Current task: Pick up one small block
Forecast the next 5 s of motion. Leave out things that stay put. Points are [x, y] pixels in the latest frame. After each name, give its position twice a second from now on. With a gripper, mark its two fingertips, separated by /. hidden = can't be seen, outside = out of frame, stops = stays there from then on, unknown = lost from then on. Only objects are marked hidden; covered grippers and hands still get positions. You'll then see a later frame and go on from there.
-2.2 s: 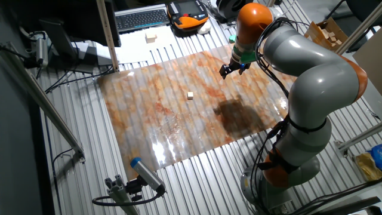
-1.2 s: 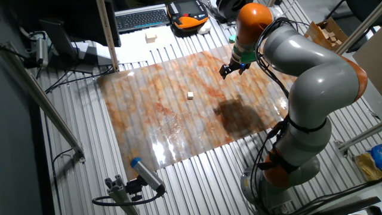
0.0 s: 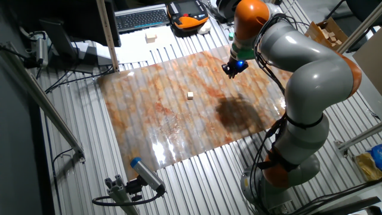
gripper: [229, 77]/[231, 77] [230, 77]/[230, 77] [229, 77]/[229, 77] [227, 76]/[227, 76] [221, 75]/[221, 75] [216, 75]/[216, 75] [212, 75]/[212, 75] [208, 75]/[208, 75] [205, 75]/[205, 75] [202, 78]/[202, 78] [199, 78]/[199, 78]

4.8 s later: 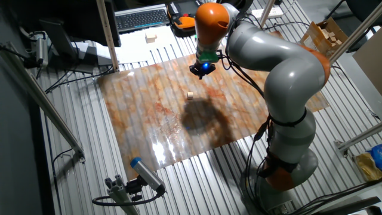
gripper: [199, 78]/[199, 78] [198, 78]/[198, 78] [196, 78]/[198, 78] [196, 78]/[199, 78] [193, 79]/[200, 78] [191, 80]/[200, 79] [191, 81]/[200, 81] [190, 82]/[199, 82] [190, 83]/[199, 83] [193, 84]/[196, 84] [194, 85]/[194, 85]

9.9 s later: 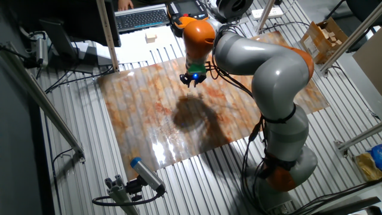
gripper: [188, 86]/[193, 86] [188, 86]/[193, 85] [187, 87]/[192, 87] [186, 88]/[194, 88] [186, 90]/[194, 90] [186, 92]/[194, 92] stops

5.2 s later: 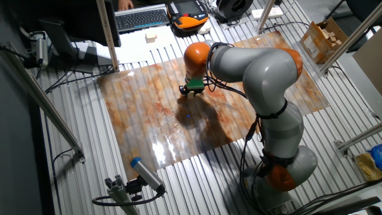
small wooden block: [190, 96] [191, 95] [192, 93] [195, 89] [200, 84] [204, 80] [209, 79] [212, 78] [213, 77] stops
gripper: [186, 95]/[192, 95] [187, 94]/[192, 94] [189, 92]/[194, 91] [192, 88]/[197, 88] [197, 83]/[202, 82] [201, 79]/[206, 78] [205, 78]/[210, 77] [209, 77]/[213, 75] [210, 76]/[214, 74] stops

